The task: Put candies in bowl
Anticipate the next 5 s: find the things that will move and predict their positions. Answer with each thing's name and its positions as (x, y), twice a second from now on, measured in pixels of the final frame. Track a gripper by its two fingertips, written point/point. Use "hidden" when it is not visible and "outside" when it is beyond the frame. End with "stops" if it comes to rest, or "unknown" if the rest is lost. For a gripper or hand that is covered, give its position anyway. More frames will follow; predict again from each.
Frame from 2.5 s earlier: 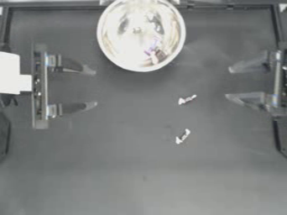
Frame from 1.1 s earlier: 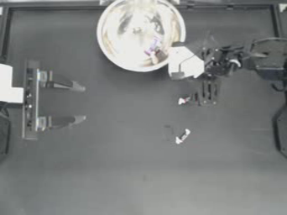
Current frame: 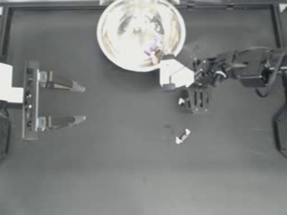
white and brown wrapped candy: (187, 100) (187, 94) (182, 92) (165, 55) (147, 25) (136, 25) (131, 33) (125, 41) (123, 44) stops
left gripper: (85, 90)/(86, 118) (85, 90)/(86, 118) (85, 90)/(86, 118) (83, 91)/(84, 118) (83, 91)/(84, 118) (82, 91)/(83, 118) (80, 91)/(81, 118) (78, 91)/(79, 118) stops
right gripper: (184, 88)/(184, 105) (185, 92)/(185, 97) (180, 91)/(180, 95) (164, 54)/(163, 58) (147, 24)/(145, 28) (144, 24)/(142, 32) (154, 34)/(152, 51) (165, 43)/(161, 71) (175, 68)/(175, 97) (182, 98)/(186, 124) (176, 116)/(181, 140)

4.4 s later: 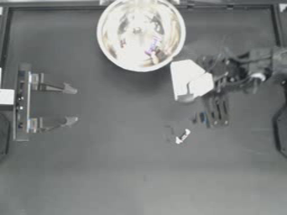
white and brown wrapped candy: (183, 136) (183, 136) (183, 136) (183, 136) (183, 136) hidden hidden (165, 86) (153, 52) (141, 18) (139, 21)
right gripper: (183, 94)/(187, 121) (177, 114)/(181, 138) (176, 123)/(181, 146) (177, 125)/(181, 145) (178, 127)/(182, 144) (180, 134)/(181, 138) (175, 126)/(176, 130) (163, 85)/(163, 89) (153, 50)/(152, 55) (142, 16)/(140, 20) (141, 11)/(137, 22)

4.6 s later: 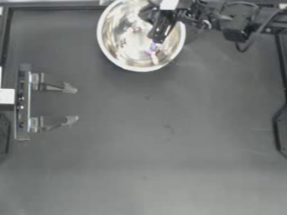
white and brown wrapped candy: (139, 14) (139, 23) (138, 31) stops
left gripper: (77, 91)/(78, 117) (77, 91)/(78, 117) (77, 91)/(78, 117) (77, 91)/(78, 117) (77, 90)/(78, 116) (71, 89)/(72, 115) (64, 87)/(65, 113) (57, 88)/(59, 114) (52, 90)/(52, 117) (40, 87)/(41, 114) (35, 87)/(36, 114)
right gripper: (140, 12)/(138, 16) (142, 10)/(136, 23) (144, 9)/(134, 31) (163, 21)/(153, 48) (185, 39)/(178, 67) (196, 54)/(191, 82) (205, 68)/(201, 97) (215, 75)/(214, 105) (223, 76)/(221, 105) (229, 77)/(227, 106) (237, 76)/(235, 106)

